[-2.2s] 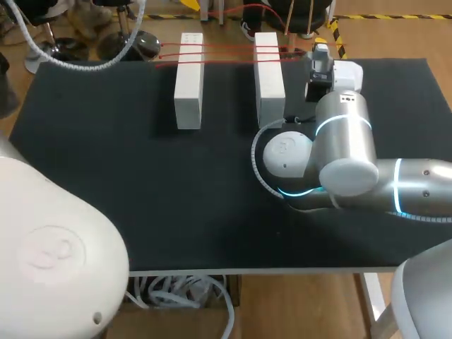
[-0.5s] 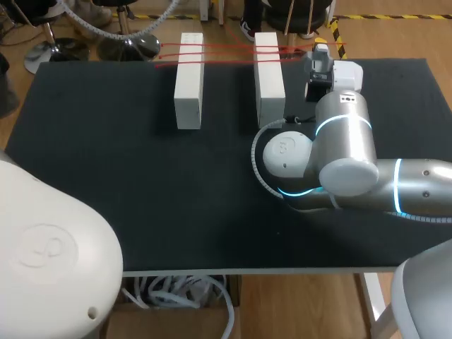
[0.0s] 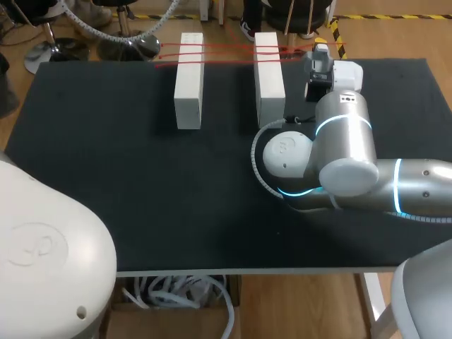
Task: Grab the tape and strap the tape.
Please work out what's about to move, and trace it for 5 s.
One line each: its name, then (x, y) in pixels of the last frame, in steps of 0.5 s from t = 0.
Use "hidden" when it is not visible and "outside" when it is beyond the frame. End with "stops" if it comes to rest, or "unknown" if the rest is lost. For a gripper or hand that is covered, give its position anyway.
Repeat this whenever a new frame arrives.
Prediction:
red cable tie strap: (272, 40) (272, 40) (269, 39) (269, 38) (268, 37) (268, 36) (266, 35) (262, 33) (259, 32) stops
robot's right gripper: (318, 44) (318, 44) (313, 34) (306, 29) (298, 24) (299, 23) (296, 25) (285, 23) (268, 4) (269, 6) (263, 3)

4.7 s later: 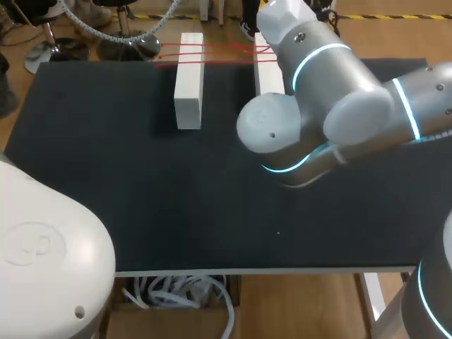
red cable tie strap: (259, 30) (259, 30) (259, 30) (258, 30) (254, 28) (251, 26) (245, 23) (241, 21) (239, 20) (239, 19) hidden
robot's right gripper: (267, 3) (263, 3) (263, 3) (267, 0) outside outside outside outside outside stops

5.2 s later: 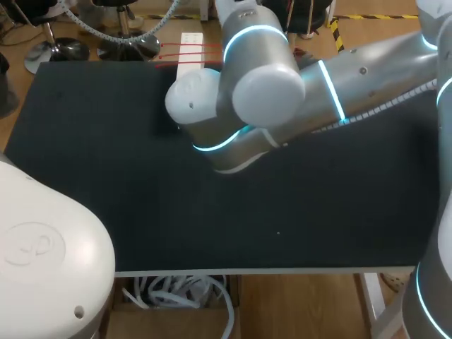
red cable tie strap: hidden hidden hidden (268, 20) (267, 20) (266, 20) (265, 20) (264, 20) (262, 20) stops

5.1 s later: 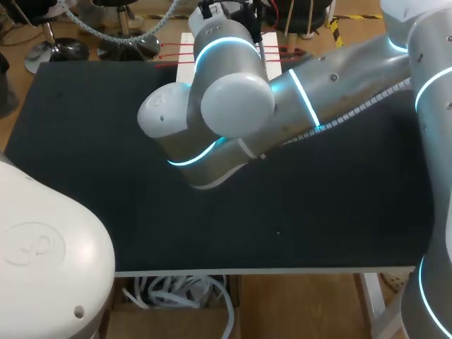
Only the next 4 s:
red cable tie strap: (258, 20) (258, 18) (258, 18) hidden hidden hidden hidden (172, 78) (138, 95)
robot's left gripper: outside outside outside outside outside outside (206, 7) (163, 64) (106, 78)

